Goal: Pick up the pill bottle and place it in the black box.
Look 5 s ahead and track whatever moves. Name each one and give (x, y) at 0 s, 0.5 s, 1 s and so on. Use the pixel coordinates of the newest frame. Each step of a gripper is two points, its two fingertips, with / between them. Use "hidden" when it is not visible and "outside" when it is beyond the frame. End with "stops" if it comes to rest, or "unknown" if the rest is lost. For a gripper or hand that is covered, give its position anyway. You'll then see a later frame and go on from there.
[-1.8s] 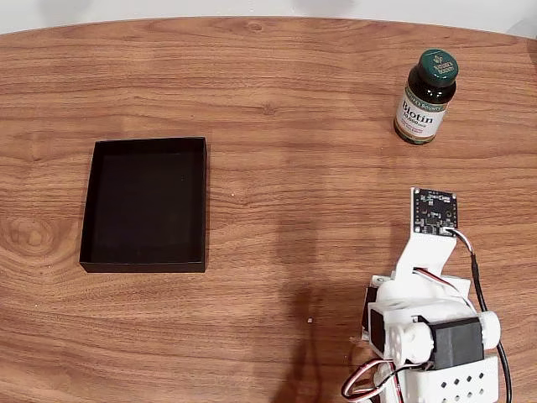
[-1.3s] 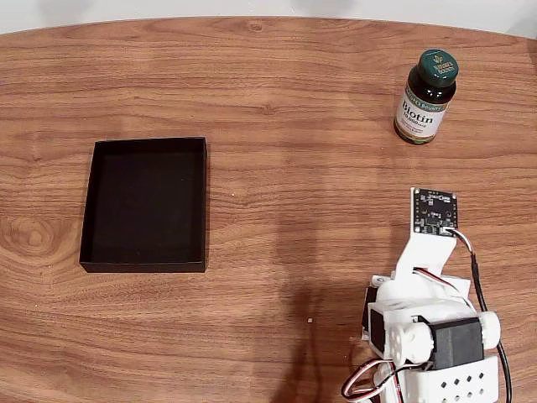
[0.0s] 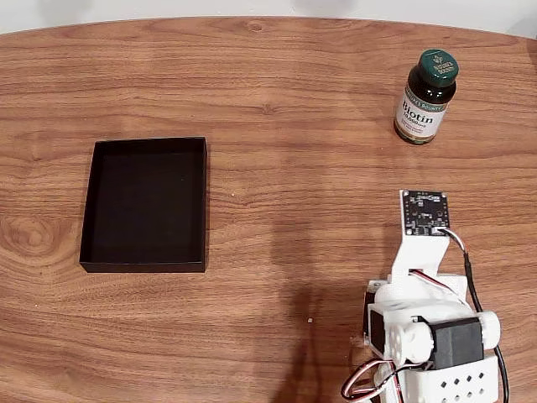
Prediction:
gripper: (397, 197)/(397, 197) (399, 182)/(396, 194) (403, 155)/(397, 178) (427, 124)/(420, 160) (453, 109)/(441, 145) (469, 108)/(455, 144) (469, 86)/(459, 122) (478, 62)/(471, 96) (493, 58)/(484, 89) (488, 48)/(481, 75) (472, 44)/(466, 70)

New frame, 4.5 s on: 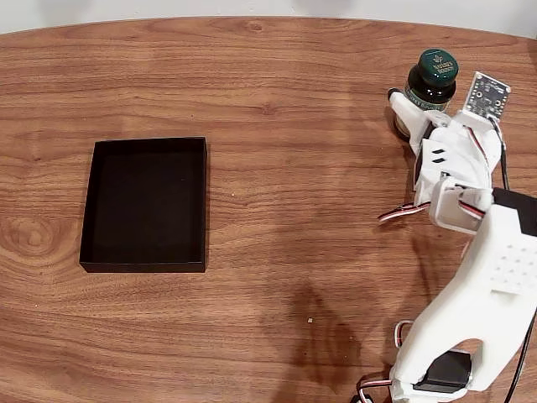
green-capped pill bottle: (425, 97) (424, 96) (411, 93) (399, 90) (374, 87) (301, 90) (225, 121) (184, 147) (152, 160) (136, 165) (133, 168)
gripper: (488, 48)/(481, 75) (472, 44)/(466, 70) (468, 41)/(463, 63) (453, 39)/(450, 57) (414, 26)/(412, 45) (321, 35)/(317, 49) (244, 62)/(239, 76) (206, 88)/(201, 101) (169, 100)/(165, 114) (155, 112)/(150, 124) (151, 119)/(147, 131)

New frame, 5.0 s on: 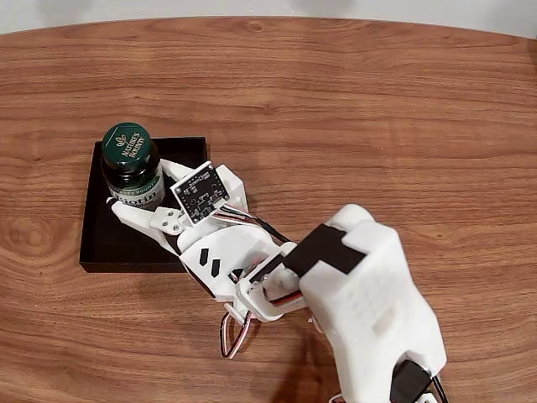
green-capped pill bottle: (133, 168) (132, 167) (133, 165) (133, 166) (142, 172) (148, 175) stops
shallow black box: (146, 206) (146, 206) (146, 206) (146, 206) (157, 210) (164, 213) stops
gripper: (151, 119)/(147, 131) (157, 123)/(153, 134) (163, 122)/(155, 134) (166, 124)/(156, 138) (182, 120)/(175, 140) (212, 108)/(205, 132) (279, 91)/(270, 114) (339, 96)/(334, 108) (383, 134)/(383, 134) (397, 189)/(397, 189) (398, 205)/(398, 205)

